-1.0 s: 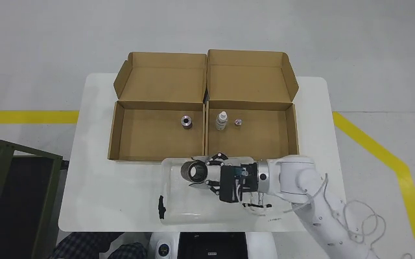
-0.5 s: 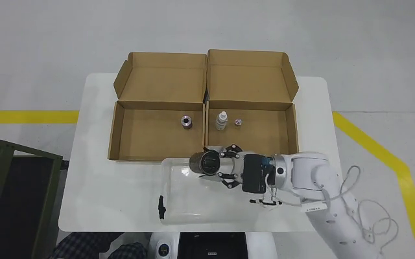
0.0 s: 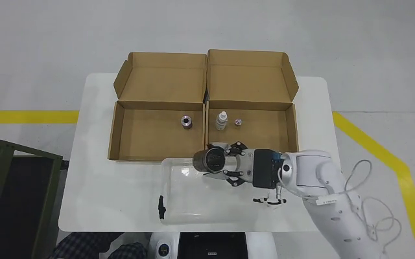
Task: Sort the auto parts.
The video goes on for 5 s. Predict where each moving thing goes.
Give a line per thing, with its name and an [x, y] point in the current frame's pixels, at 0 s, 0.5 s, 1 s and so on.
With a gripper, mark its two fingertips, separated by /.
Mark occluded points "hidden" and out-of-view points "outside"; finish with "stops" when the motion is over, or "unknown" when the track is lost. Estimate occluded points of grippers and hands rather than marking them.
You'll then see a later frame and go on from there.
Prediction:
dark metal cylindrical sleeve: [209, 161] [198, 154] [190, 147] [184, 138] stops
robot's right gripper: [204, 173]/[207, 148] [193, 168]/[196, 146] [183, 153]/[187, 133] [178, 148]/[180, 131] [179, 145]/[181, 128] [182, 144]/[184, 128] [182, 146]/[185, 127] [179, 143]/[182, 122] [173, 148]/[178, 116] [199, 157]/[212, 112] [230, 161]/[251, 117]

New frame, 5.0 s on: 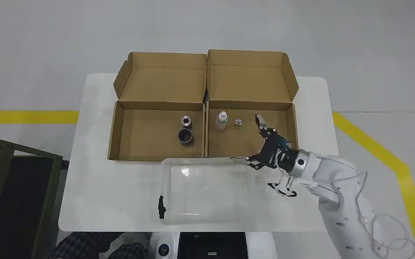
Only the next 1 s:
robot's right gripper: [230, 161]/[251, 117] [263, 163]/[294, 127] [289, 167]/[325, 135]

